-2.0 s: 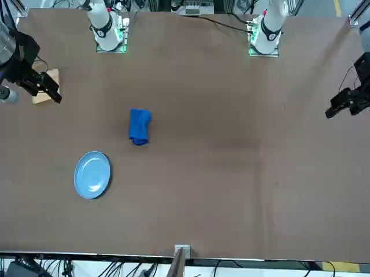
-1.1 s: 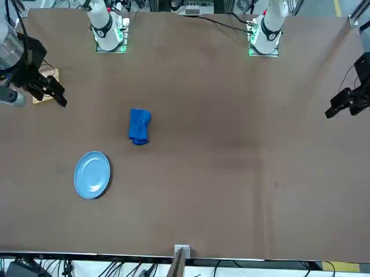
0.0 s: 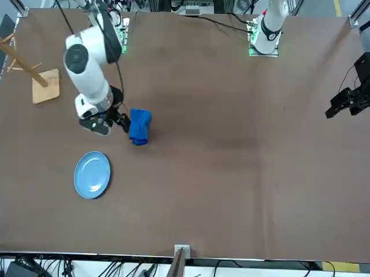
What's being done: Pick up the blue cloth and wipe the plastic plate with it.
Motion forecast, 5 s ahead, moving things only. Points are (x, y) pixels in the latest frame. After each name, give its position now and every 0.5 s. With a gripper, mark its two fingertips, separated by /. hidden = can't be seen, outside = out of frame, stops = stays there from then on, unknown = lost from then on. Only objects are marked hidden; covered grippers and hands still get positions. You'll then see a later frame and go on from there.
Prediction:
blue cloth: (139, 126) (139, 126) (139, 126) (139, 126) (139, 126) (139, 127) (139, 128) (136, 132) (123, 140) (110, 149) (92, 147)
left gripper: (127, 133)/(130, 123) (142, 125)/(145, 115) (150, 123)/(154, 114) (151, 126)/(155, 117) (150, 128)/(154, 119) (149, 128)/(153, 121) (147, 128)/(150, 123) (143, 130)/(146, 126) (129, 137)/(132, 132) (115, 144)/(119, 139) (94, 143)/(97, 138)

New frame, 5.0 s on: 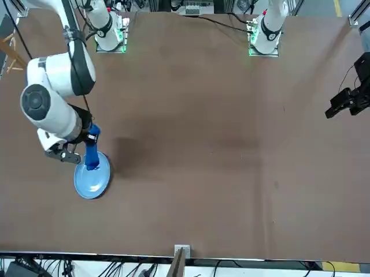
blue cloth: (92, 147) (87, 154) (83, 161) (81, 166) (81, 167) (81, 168) (82, 169) (85, 172) (89, 174) (95, 175) (96, 180)
left gripper: (94, 143)/(97, 138) (88, 151)/(90, 146) (82, 159)/(84, 154) (80, 165)/(82, 160) (80, 166)/(82, 161) (81, 167)/(82, 162) (83, 169)/(84, 164) (88, 171)/(90, 166) (93, 172)/(95, 167) (100, 173)/(102, 168) (102, 179)/(104, 173)

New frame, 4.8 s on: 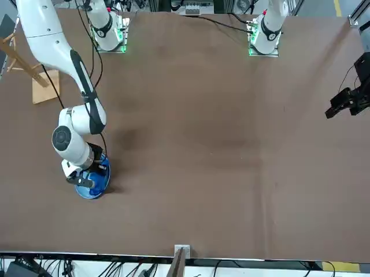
blue cloth: (99, 176) (93, 184) (89, 186) (87, 184) (87, 178) (94, 177) (91, 183) (88, 188) (84, 187) (87, 184) (96, 181)
left gripper: (105, 175)/(106, 170) (99, 183)/(101, 177) (95, 185)/(97, 179) (93, 181)/(95, 176) (92, 175)/(95, 170) (99, 174)/(101, 169) (97, 181)/(99, 176) (94, 186)/(96, 181) (89, 185)/(91, 180) (92, 181)/(95, 176) (101, 178)/(103, 173)

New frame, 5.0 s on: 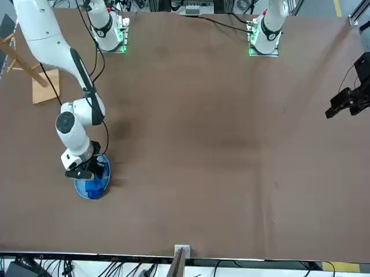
blue cloth: (96, 181) (98, 183) (98, 185) (92, 187) (86, 186) (87, 185) (92, 185) (97, 185) (92, 187) (85, 188) (87, 181)
left gripper: (101, 178)/(103, 173) (104, 180)/(106, 175) (104, 183)/(107, 178) (98, 185)/(100, 180) (92, 184)/(94, 178) (93, 182)/(95, 177) (98, 182)/(100, 177) (102, 182)/(105, 177) (97, 185)/(100, 180) (91, 186)/(94, 180) (94, 177)/(97, 173)

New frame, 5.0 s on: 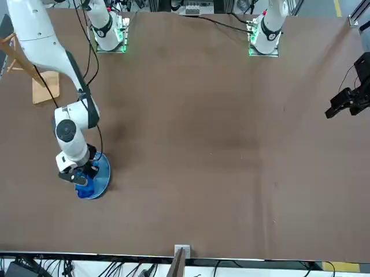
blue cloth: (87, 181) (92, 179) (93, 188) (91, 185) (89, 182) (94, 173) (106, 158) (117, 143) (129, 128) (138, 114) (142, 111)
left gripper: (94, 177)/(97, 173) (98, 177)/(102, 172) (100, 188)/(103, 182) (98, 183)/(101, 178) (95, 179)/(98, 174) (100, 170)/(102, 165) (110, 156)/(113, 151) (121, 142)/(123, 137) (133, 126)/(135, 121) (143, 112)/(146, 107) (146, 107)/(149, 103)

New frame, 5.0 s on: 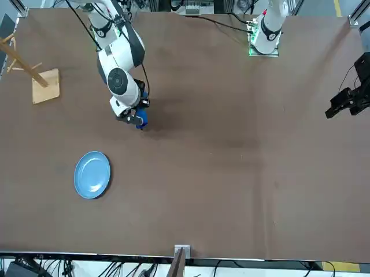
left gripper: (146, 107)/(149, 103) (145, 108)/(148, 102) (143, 114)/(146, 107) (130, 128)/(134, 120) (109, 136)/(112, 129) (89, 135)/(92, 127) (70, 134)/(72, 126) (64, 131)/(66, 124) (62, 128)/(65, 123) stops

